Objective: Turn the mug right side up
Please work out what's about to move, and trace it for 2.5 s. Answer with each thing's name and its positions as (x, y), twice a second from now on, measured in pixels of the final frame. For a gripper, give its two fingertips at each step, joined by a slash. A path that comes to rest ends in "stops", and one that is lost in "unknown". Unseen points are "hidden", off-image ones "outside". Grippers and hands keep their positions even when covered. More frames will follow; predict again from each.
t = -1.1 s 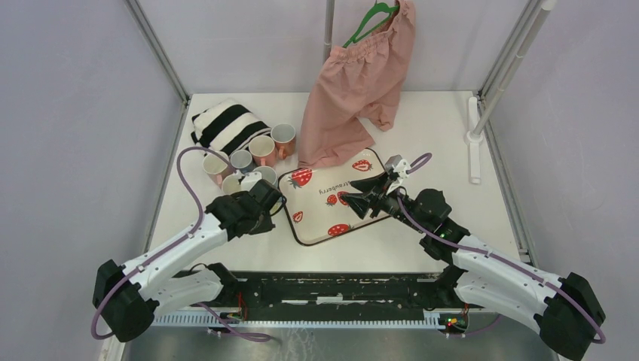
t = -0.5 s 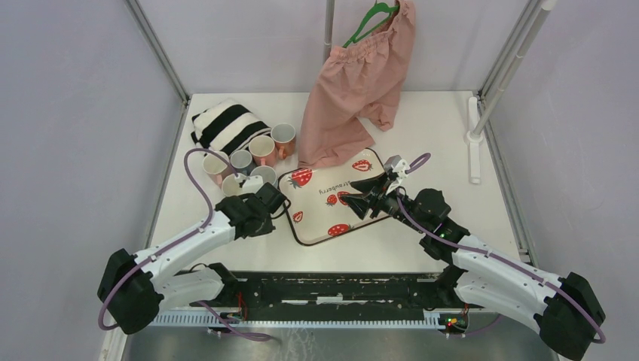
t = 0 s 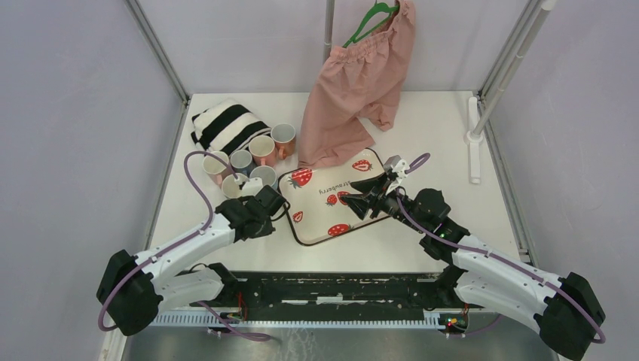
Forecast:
robot's left gripper: (260, 229)/(264, 228) (257, 229)/(271, 225) (250, 214)/(273, 205) (235, 187)/(263, 179) (213, 166)/(245, 158) (197, 166)/(231, 155)
robot's right gripper: (340, 195)/(350, 184) (341, 196)/(350, 185) (344, 195)/(354, 183) (365, 167)/(389, 156) (419, 156)/(456, 154) (460, 155)/(500, 163)

